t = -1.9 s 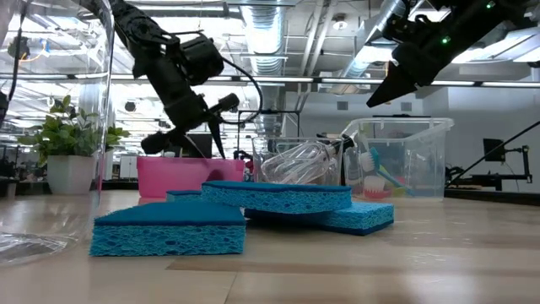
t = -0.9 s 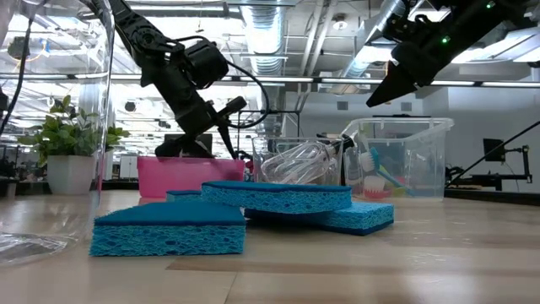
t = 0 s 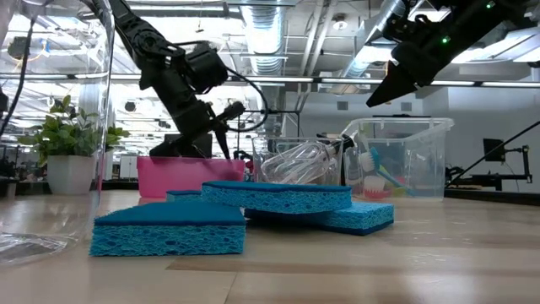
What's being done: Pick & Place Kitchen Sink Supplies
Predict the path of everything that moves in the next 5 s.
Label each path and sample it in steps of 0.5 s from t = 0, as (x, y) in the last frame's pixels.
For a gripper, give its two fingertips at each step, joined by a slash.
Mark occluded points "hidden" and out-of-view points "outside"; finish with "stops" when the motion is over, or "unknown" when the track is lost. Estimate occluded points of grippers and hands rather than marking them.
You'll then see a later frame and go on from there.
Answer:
robot's left gripper: (231, 168)/(218, 176) (228, 176)/(216, 183) (222, 177)/(222, 178) (228, 173)/(220, 178) (237, 159)/(226, 167) (238, 159)/(227, 167) (238, 161)/(226, 169) (238, 172)/(223, 182) (234, 182)/(220, 191) (234, 170)/(224, 177) (240, 141)/(230, 149)

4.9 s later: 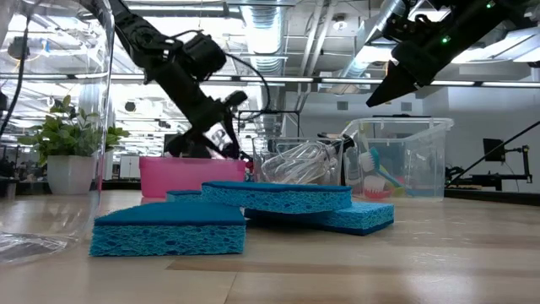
clear soap dispenser with black pump: (219, 150) (240, 119) (262, 88) (278, 77) (285, 95) (285, 99) (287, 116) (287, 121) (286, 122) (283, 135) (279, 153)
robot's left gripper: (238, 150)/(228, 157) (254, 78)/(250, 89) (277, 10)/(280, 12) (298, 51)/(300, 50) (299, 71)/(302, 68) (296, 74)/(300, 71) (299, 91)/(303, 88) (298, 99)/(303, 96) (296, 107)/(301, 104) (298, 113)/(303, 112) (296, 125)/(301, 125)

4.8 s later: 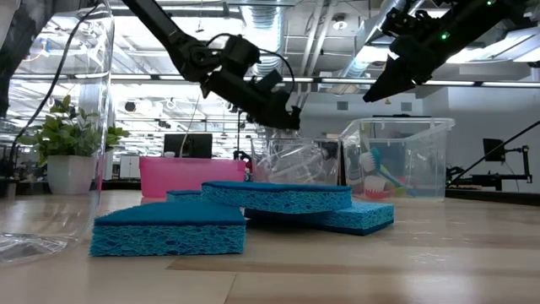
robot's left gripper: (295, 127)/(300, 126) (294, 124)/(301, 122) (294, 112)/(303, 109) (284, 53)/(285, 41) (212, 25)/(200, 0) (161, 4)/outside outside (72, 15)/outside outside outside outside
robot's right gripper: (366, 94)/(371, 94) (366, 94)/(371, 94) (366, 94)/(371, 94) (365, 94)/(371, 94) (361, 85)/(366, 87) (342, 57)/(340, 69) (350, 25)/(336, 49) (364, 9)/(345, 39) stops

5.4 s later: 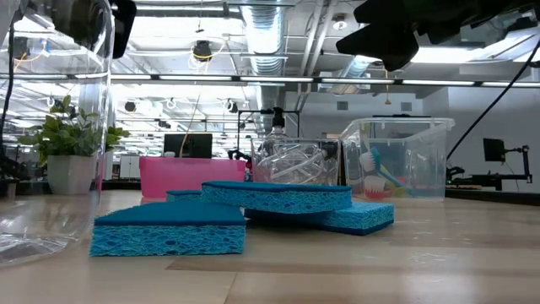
large clear plastic bottle: (44, 117) (44, 117) (43, 116) (41, 116) (40, 116) (40, 116) (41, 116) (38, 117) (30, 117) (22, 117) (47, 80)

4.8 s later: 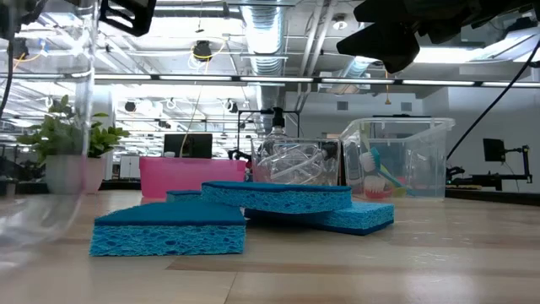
clear soap dispenser with black pump: (277, 153) (277, 153) (277, 153) (277, 153) (277, 153) (275, 153) (274, 153) (274, 153) (274, 153) (275, 153) (264, 152)
large clear plastic bottle: (30, 108) (74, 38) (249, 30) (289, 57) (305, 101) (307, 109) (307, 112) (308, 115) (307, 119) (307, 123) (294, 118)
robot's left gripper: outside outside outside (275, 10)/outside (292, 68)/(296, 58) (294, 79)/(299, 69) (295, 82)/(300, 72) (298, 83)/(303, 73) (299, 90)/(305, 82) (301, 99)/(306, 97) (293, 87)/(298, 85)
robot's right gripper: (362, 5)/(344, 37) outside/(339, 20) outside (383, 15)/(384, 27) (377, 30)/(379, 39) stops

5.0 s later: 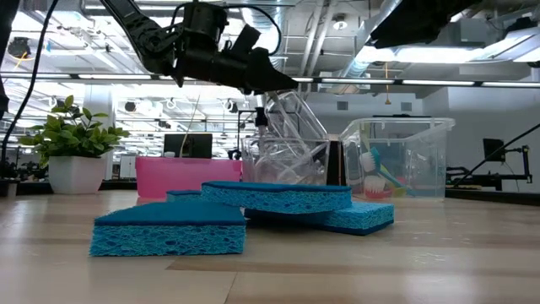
clear soap dispenser with black pump: (264, 152) (264, 152) (265, 152) (251, 152) (245, 152) stops
large clear plastic bottle: (294, 118) (294, 120) (296, 122) (280, 119) (273, 117) (273, 117) (270, 119) (262, 126) (253, 132) (248, 133) (248, 133)
pink plastic bin: (190, 177) (190, 177) (190, 177) (180, 177) (175, 177) stops
small clear plastic bin: (285, 167) (285, 167) (288, 167) (270, 167) (262, 167) stops
clear plastic bottle: (287, 169) (287, 169) (289, 169) (272, 169) (264, 169) stops
robot's left gripper: (293, 87)/(298, 85) (293, 90)/(298, 86) (291, 98)/(296, 94) (274, 89)/(277, 86) (275, 87)/(278, 85) (276, 84)/(279, 84) (274, 86)/(277, 86) (270, 79)/(273, 79) (269, 73)/(272, 73) (266, 59)/(269, 55) (239, 48)/(236, 28)
robot's right gripper: (377, 30)/(379, 39) (377, 30)/(379, 39) (377, 31)/(379, 40) (378, 31)/(379, 40) (378, 32)/(380, 41) (379, 33)/(380, 42) (382, 38)/(382, 46) (372, 61)/(373, 64) (362, 75)/(363, 75) (353, 71)/(355, 71) (309, 110)/(310, 98)

